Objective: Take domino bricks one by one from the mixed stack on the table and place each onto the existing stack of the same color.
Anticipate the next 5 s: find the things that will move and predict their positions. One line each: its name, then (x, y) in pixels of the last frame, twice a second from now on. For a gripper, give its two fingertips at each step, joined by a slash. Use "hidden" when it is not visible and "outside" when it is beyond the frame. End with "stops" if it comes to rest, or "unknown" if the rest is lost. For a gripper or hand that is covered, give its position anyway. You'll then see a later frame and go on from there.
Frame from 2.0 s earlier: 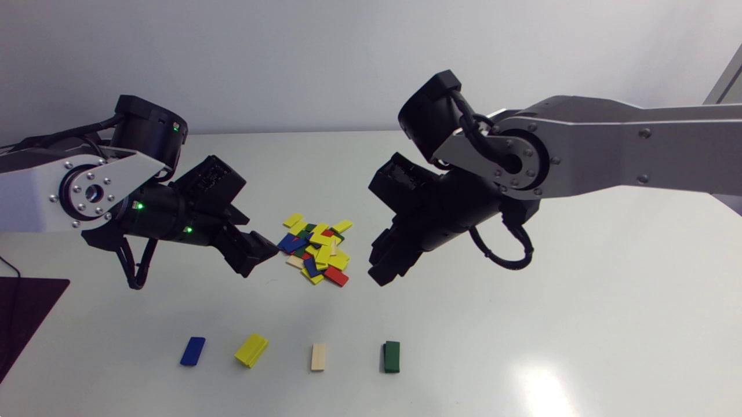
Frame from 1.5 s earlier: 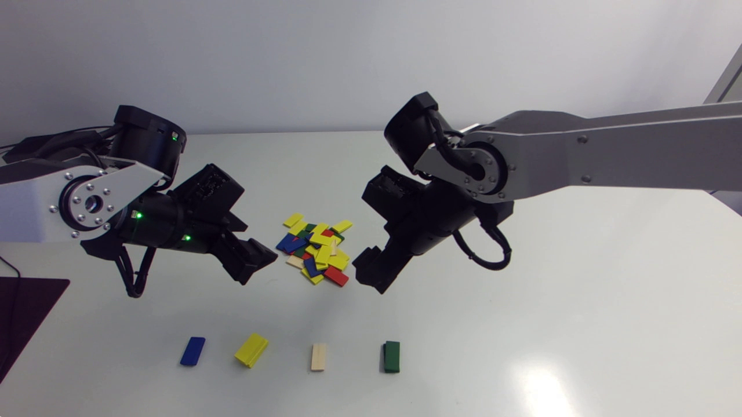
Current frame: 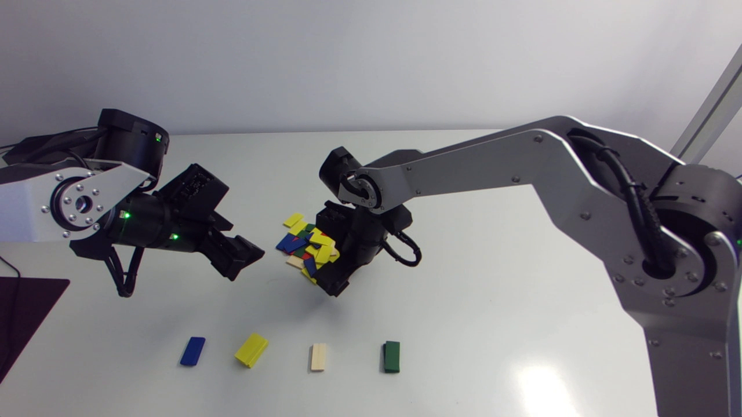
red domino brick: hidden (336, 276) (336, 276) (336, 276) hidden hidden hidden (422, 301) (457, 332) (461, 347) (458, 353)
robot's left gripper: (231, 230)/(264, 261) (231, 230)/(264, 261) (231, 230)/(264, 261) (230, 232)/(262, 263) (229, 234)/(261, 266) (227, 231)/(260, 263) (231, 228)/(264, 262) (242, 230)/(275, 266) (247, 232)/(280, 269) stops
robot's right gripper: (328, 298)/(356, 270) (332, 291)/(354, 268) (333, 294)/(352, 274) (336, 293)/(349, 279) (339, 291)/(347, 281) (342, 289)/(348, 282) (377, 283)/(384, 276) (432, 321)/(439, 312) (471, 353)/(478, 343) (473, 367)/(480, 357) (469, 376)/(478, 361)

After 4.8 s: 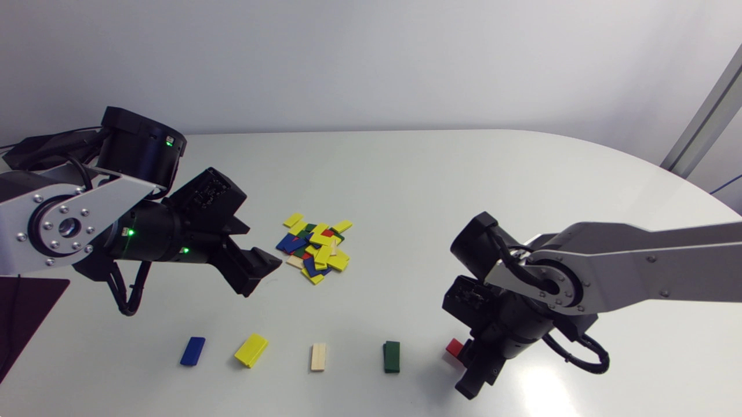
robot's left gripper: (248, 233)/(281, 271) (251, 236)/(284, 274) (251, 236)/(284, 275) (250, 235)/(284, 274) (251, 236)/(284, 274) (256, 245)/(289, 281) (259, 248)/(291, 283) (260, 246)/(292, 281) (261, 244)/(293, 278) stops
robot's right gripper: (469, 371)/(476, 358) (469, 378)/(480, 358) (456, 373)/(462, 349) (455, 384)/(452, 358) (489, 396)/(469, 340) (500, 393)/(468, 337) (499, 388)/(458, 337) (489, 381)/(445, 335) (483, 379)/(438, 336) (487, 388)/(441, 347) (482, 382)/(454, 355)

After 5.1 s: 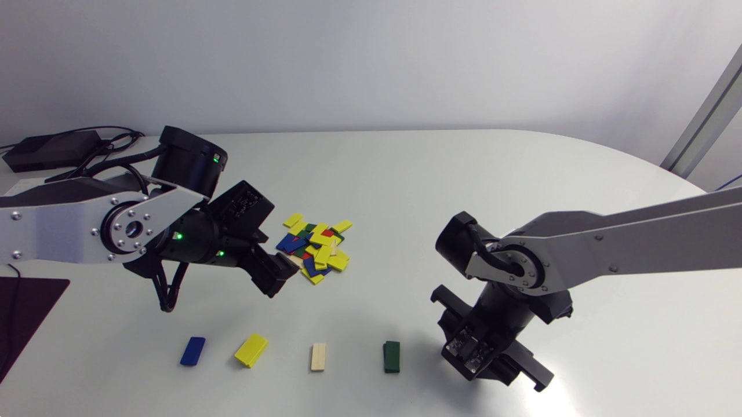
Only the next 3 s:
red domino brick: hidden (462, 360) (452, 348) (457, 351) (461, 354) (461, 360) (462, 361)
robot's right gripper: (480, 379)/(456, 357) (474, 370)/(454, 349) (460, 364)/(449, 338) (464, 371)/(459, 345) (467, 372)/(464, 345) (466, 378)/(462, 351) (469, 384)/(465, 350)

